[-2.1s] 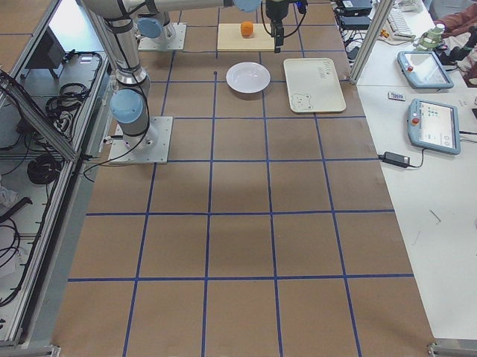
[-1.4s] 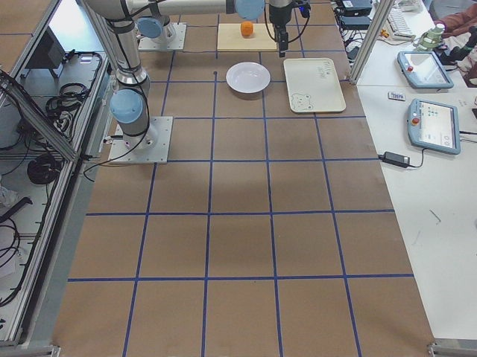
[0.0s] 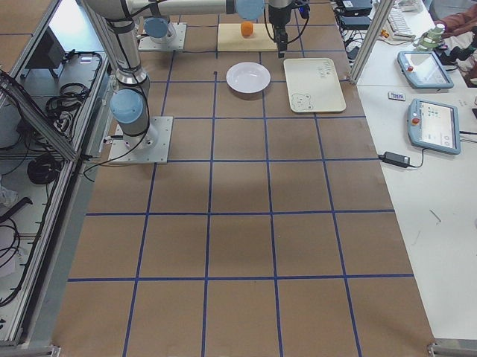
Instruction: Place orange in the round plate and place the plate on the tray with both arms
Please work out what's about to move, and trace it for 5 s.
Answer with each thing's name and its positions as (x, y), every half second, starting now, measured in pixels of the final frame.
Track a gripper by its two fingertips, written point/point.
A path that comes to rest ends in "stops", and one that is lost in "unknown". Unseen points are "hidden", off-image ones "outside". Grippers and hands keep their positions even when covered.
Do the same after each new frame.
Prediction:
orange: (247, 28) (247, 28) (247, 28) (249, 34) (251, 42) (252, 52) (252, 65) (251, 77) (249, 77) (250, 77) hidden
robot's left gripper: outside/(254, 1) (244, 9)/(247, 18) (247, 21)/(249, 31) (249, 24)/(251, 31) (251, 30)/(255, 37) (251, 57)/(256, 64) (247, 69)/(253, 77) (260, 48)/(267, 56) (267, 14)/(272, 22) outside outside
robot's right gripper: (277, 43)/(281, 58) (277, 43)/(281, 57) (277, 43)/(281, 57) (277, 43)/(281, 57) (277, 43)/(282, 57) (279, 44)/(283, 59) (280, 44)/(283, 58) (282, 39)/(285, 56) (280, 54)/(281, 73) (265, 71)/(266, 90) (258, 78)/(257, 96)

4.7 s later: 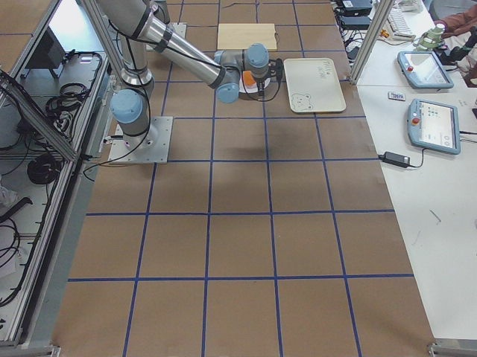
white round plate: (248, 77) (248, 77) (248, 77) (249, 77) (255, 74) (260, 70) (280, 69) (299, 69) (307, 72) (316, 76) (316, 80)
robot's right gripper: (261, 73)/(262, 92) (258, 79)/(257, 97) (254, 82)/(251, 99) (251, 80)/(248, 95) (249, 86)/(248, 92) (263, 82)/(263, 83) (289, 79)/(289, 80) (303, 78)/(303, 80) (319, 77)/(319, 78) (323, 81)/(322, 83) (322, 84)/(322, 85)

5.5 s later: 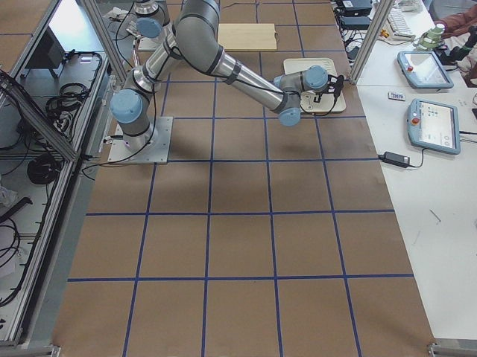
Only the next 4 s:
robot's right gripper: (323, 85)/(321, 94) (326, 87)/(323, 106) (322, 84)/(320, 101) (304, 58)/(305, 72) (273, 33)/(274, 46) (271, 35)/(272, 49) (268, 36)/(269, 51) stops

